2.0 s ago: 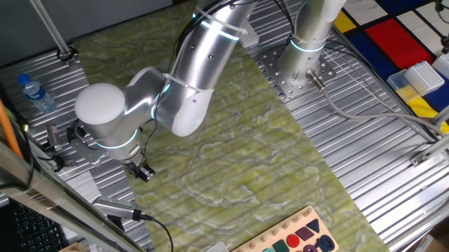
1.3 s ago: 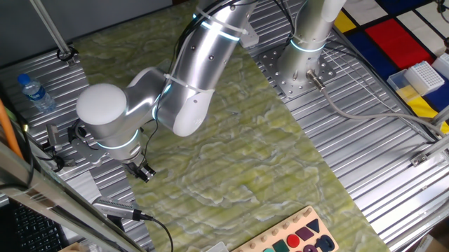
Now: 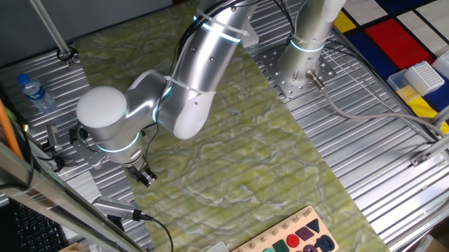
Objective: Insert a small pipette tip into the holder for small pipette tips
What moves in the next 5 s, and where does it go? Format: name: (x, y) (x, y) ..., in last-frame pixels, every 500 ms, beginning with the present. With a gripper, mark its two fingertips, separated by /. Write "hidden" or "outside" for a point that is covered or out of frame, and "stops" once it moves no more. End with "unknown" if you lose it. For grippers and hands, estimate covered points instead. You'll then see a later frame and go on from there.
gripper: (146, 180)/(146, 180) (149, 179)/(149, 179) (143, 183)/(143, 183) (145, 182)/(145, 182) (147, 181)/(147, 181) (149, 182)/(149, 182) (153, 179)/(153, 179) (155, 176)/(155, 176) (149, 181)/(149, 181) (149, 182)/(149, 182) (151, 184)/(151, 184)

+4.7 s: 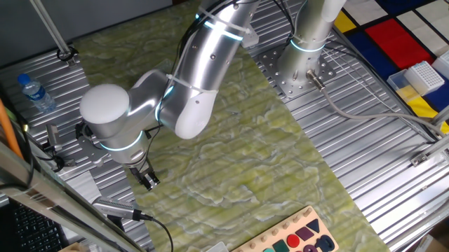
gripper: (150, 184)/(150, 184) (152, 183)/(152, 183) (154, 182)/(154, 182) (161, 176)/(161, 176) (164, 171)/(164, 171) (163, 168)/(163, 168) (163, 169)/(163, 169) (163, 167)/(163, 167) (163, 168)/(163, 168) (161, 169)/(161, 169) (161, 172)/(159, 167)

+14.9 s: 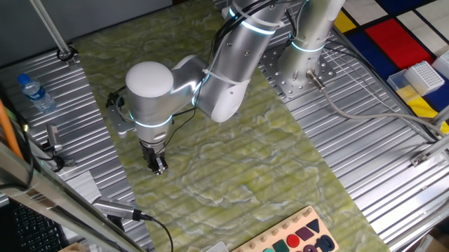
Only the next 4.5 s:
gripper: (155, 172)/(153, 167) (155, 172)/(152, 167) (156, 172)/(153, 167) (156, 171)/(154, 167) (158, 171)/(155, 166) (159, 170)/(156, 166) (161, 169)/(158, 164) stops

